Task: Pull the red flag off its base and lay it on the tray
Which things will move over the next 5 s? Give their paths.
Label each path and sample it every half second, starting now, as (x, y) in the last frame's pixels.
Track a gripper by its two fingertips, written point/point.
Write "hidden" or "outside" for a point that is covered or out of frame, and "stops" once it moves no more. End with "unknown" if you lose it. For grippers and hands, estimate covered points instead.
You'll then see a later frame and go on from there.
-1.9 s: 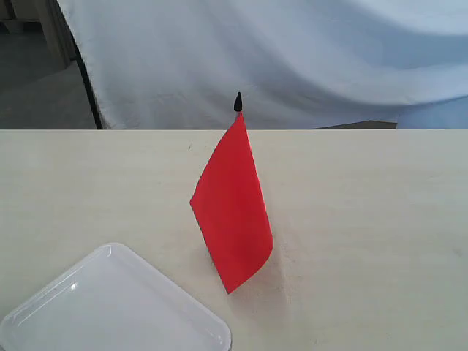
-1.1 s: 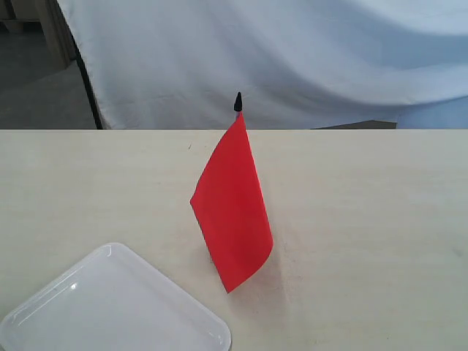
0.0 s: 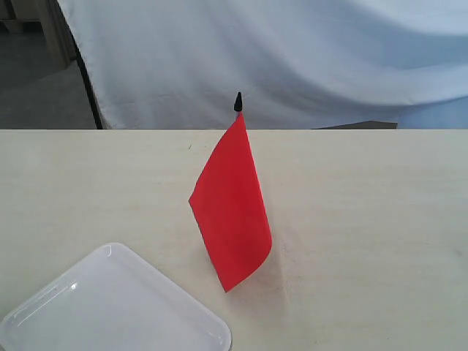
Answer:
red flag on black pole: (231, 203) (231, 203) (231, 203) (231, 203) (231, 203) (231, 203) (231, 203) (217, 198) (133, 210) (85, 233) (88, 275)
robot's right gripper: outside (416, 71)/(416, 71) (317, 166)/(317, 166) (275, 210)/(276, 208) (259, 228)/(269, 201) (240, 255)/(246, 221) (216, 257)/(224, 221) (212, 226)/(212, 225) (180, 218)/(181, 217) (163, 240)/(163, 238) (203, 248)/(203, 246)

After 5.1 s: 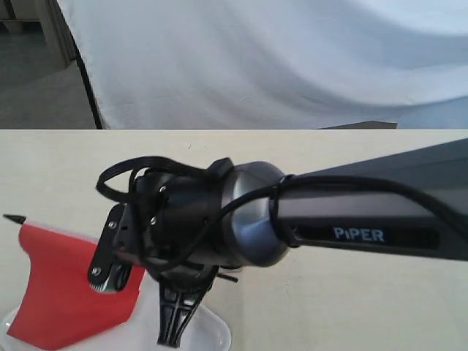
red flag on black pole: (89, 283) (82, 309) (78, 306) (82, 317) (83, 321) stops
robot's right gripper: (197, 271)/(197, 269) (175, 335)/(175, 333) (167, 348)/(168, 345) outside/(185, 313) (135, 299)/(144, 278) (150, 253)/(150, 252) (253, 181)/(253, 181) outside outside outside outside

